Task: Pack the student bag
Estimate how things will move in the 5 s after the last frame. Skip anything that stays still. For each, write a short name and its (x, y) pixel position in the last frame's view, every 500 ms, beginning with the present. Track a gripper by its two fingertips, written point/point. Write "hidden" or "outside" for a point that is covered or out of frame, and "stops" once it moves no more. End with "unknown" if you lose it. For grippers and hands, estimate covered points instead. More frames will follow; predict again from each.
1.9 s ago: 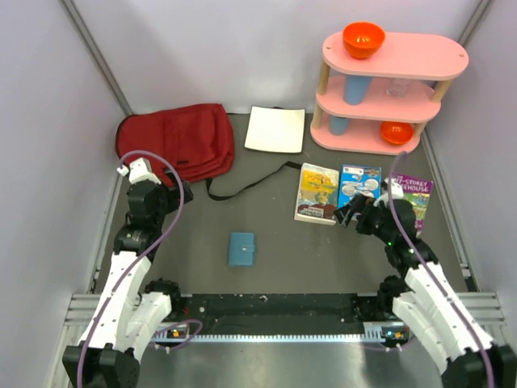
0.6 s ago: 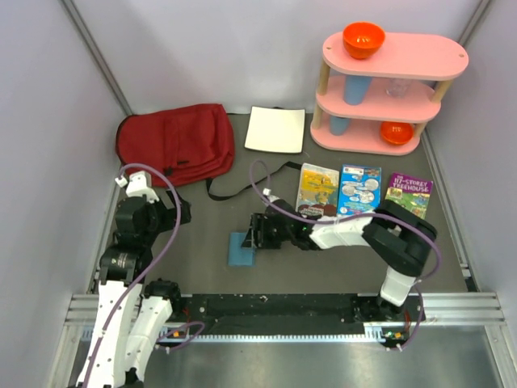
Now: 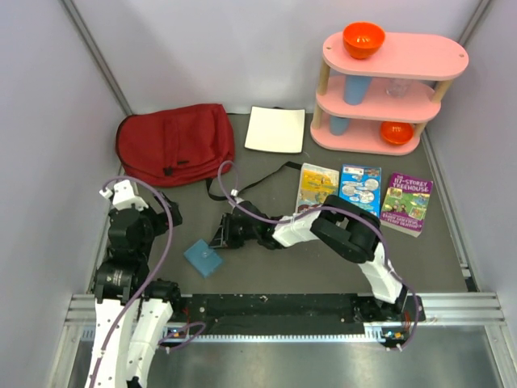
blue wallet: (204, 258) (204, 258) (204, 258) (204, 258) (204, 258) (195, 242) (182, 237) (173, 234) stops
left gripper: (158, 192)/(181, 220) (170, 196)/(191, 217) (193, 224)/(191, 242) (215, 250)/(191, 266) (216, 255)/(190, 275) (203, 240)/(185, 256) (191, 228)/(171, 250) (178, 212)/(162, 239) (148, 176)/(173, 204) (152, 184)/(176, 212) (155, 188)/(178, 217)
right gripper: (209, 245)/(217, 248) (235, 214)/(251, 224) (254, 212)/(268, 225) (271, 210)/(284, 226) (270, 214)/(282, 228) (271, 213)/(283, 227) (262, 211)/(273, 222) (252, 203)/(263, 211) (226, 180)/(242, 187) (209, 173)/(221, 182) (202, 170)/(210, 176)

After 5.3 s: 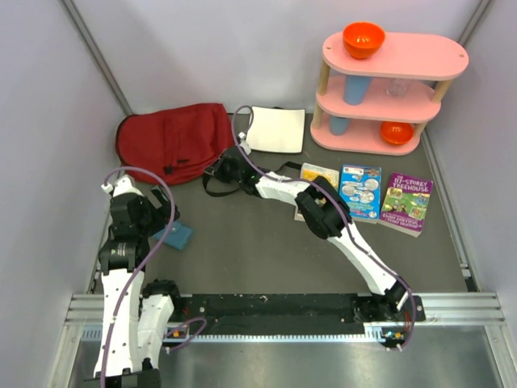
red backpack: (176, 145) (181, 145) (209, 159) (227, 168) (227, 168) (228, 170) (231, 173) (231, 178) stops
left gripper: (155, 188)/(179, 217) (150, 190)/(176, 217) (147, 190)/(174, 217) (147, 190)/(174, 217) (148, 190)/(175, 217) (170, 190)/(193, 216) (217, 191)/(234, 215) (232, 193)/(247, 212) (243, 207)/(250, 213) (246, 210)/(250, 213) (246, 211)/(250, 213)
right gripper: (205, 170)/(209, 174) (212, 160)/(216, 163) (246, 165)/(254, 171) (260, 180)/(272, 188) (248, 196)/(261, 204) (257, 197)/(264, 202) (262, 206)/(267, 210) (263, 212)/(268, 216) stops

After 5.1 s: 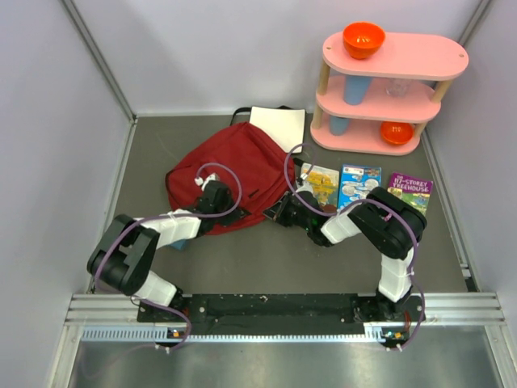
red backpack: (231, 179) (231, 179) (253, 175) (251, 177) (249, 177) (247, 178) (244, 179) (245, 180) (247, 183) (253, 185) (258, 186)
left gripper: (246, 211)/(250, 213) (230, 211)/(233, 214) (237, 209)/(239, 213) (250, 224)/(251, 228) (251, 227)/(250, 231) (244, 228)/(243, 232) (239, 229)/(239, 232) (242, 228)/(241, 232) (244, 232)/(243, 235) (248, 234)/(247, 238) (253, 234)/(252, 237)
right gripper: (263, 212)/(268, 216) (264, 209)/(269, 213) (291, 186)/(296, 191) (293, 203)/(307, 212) (275, 219)/(291, 229) (261, 217)/(274, 225) (259, 217)/(264, 221) (258, 212)/(268, 219) (258, 221)/(271, 229) (268, 225)/(276, 231) (275, 226)/(286, 234)

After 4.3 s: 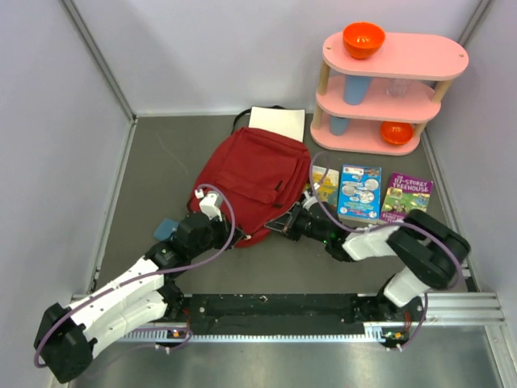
red backpack: (251, 185) (256, 186) (261, 187) (266, 187) (269, 189) (285, 191) (288, 194) (288, 194) (288, 193) (299, 195) (305, 198)
left gripper: (246, 234)/(245, 238) (251, 234)/(250, 237) (256, 234)/(255, 237) (262, 234)/(261, 237) (260, 233)/(259, 236) (239, 232)/(239, 235) (255, 242)/(254, 246) (263, 242)/(262, 246) (262, 239)/(261, 243) (259, 229)/(259, 233) (262, 229)/(262, 232)
right gripper: (265, 225)/(272, 230) (272, 226)/(282, 233) (279, 227)/(292, 235) (287, 228)/(302, 238) (282, 221)/(290, 230) (313, 211)/(320, 219) (315, 220)/(330, 233) (298, 236)/(312, 250) (292, 235)/(301, 243) (305, 233)/(310, 237) (315, 240)/(320, 244)

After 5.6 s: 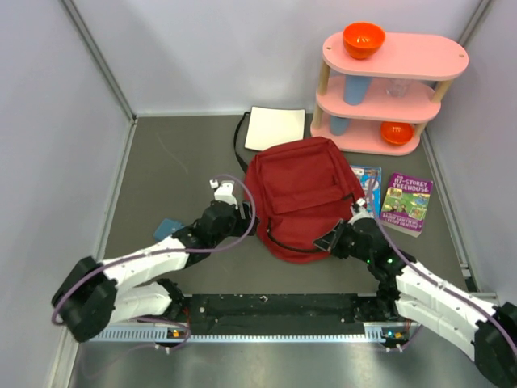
red backpack: (303, 198) (280, 201) (255, 205) (249, 206) (249, 206) (249, 206) (244, 204) (236, 201) (232, 199) stops
left gripper: (254, 209)/(257, 232) (237, 209)/(242, 238) (221, 213)/(229, 244) (232, 208)/(237, 238) (251, 201)/(252, 234) (274, 204)/(269, 240) (282, 207)/(270, 241) (277, 206)/(261, 238) (282, 196)/(268, 227) (294, 180)/(287, 210) (307, 164)/(306, 193)
right gripper: (314, 242)/(320, 247) (287, 244)/(296, 248) (259, 247)/(271, 250) (278, 222)/(290, 232) (317, 209)/(326, 224) (330, 216)/(337, 228) (327, 219)/(334, 229) (322, 220)/(330, 227) (319, 211)/(328, 217) (318, 196)/(327, 202) (318, 180)/(327, 186)

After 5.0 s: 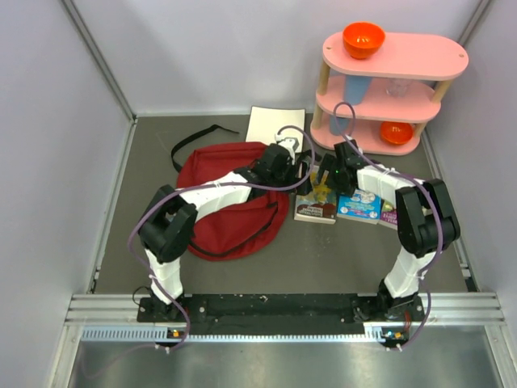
yellow paperback book: (317, 194) (317, 194) (315, 198) (313, 201) (312, 201) (312, 201) (317, 205) (316, 213) (313, 213) stops
left gripper: (308, 163)/(307, 192) (313, 174)/(312, 204) (302, 187)/(304, 208) (297, 195)/(302, 210) (295, 198)/(300, 210) (292, 204)/(297, 213) (295, 210)/(300, 216) (288, 192)/(293, 199) (300, 187)/(304, 191) (299, 191)/(303, 194) (298, 193)/(302, 196)
right gripper: (317, 179)/(327, 186) (318, 184)/(328, 189) (319, 190)/(331, 196) (320, 191)/(334, 200) (318, 193)/(331, 204) (314, 202)/(324, 211) (317, 205)/(323, 210) (316, 211)/(321, 215) (313, 211)/(318, 215) stops

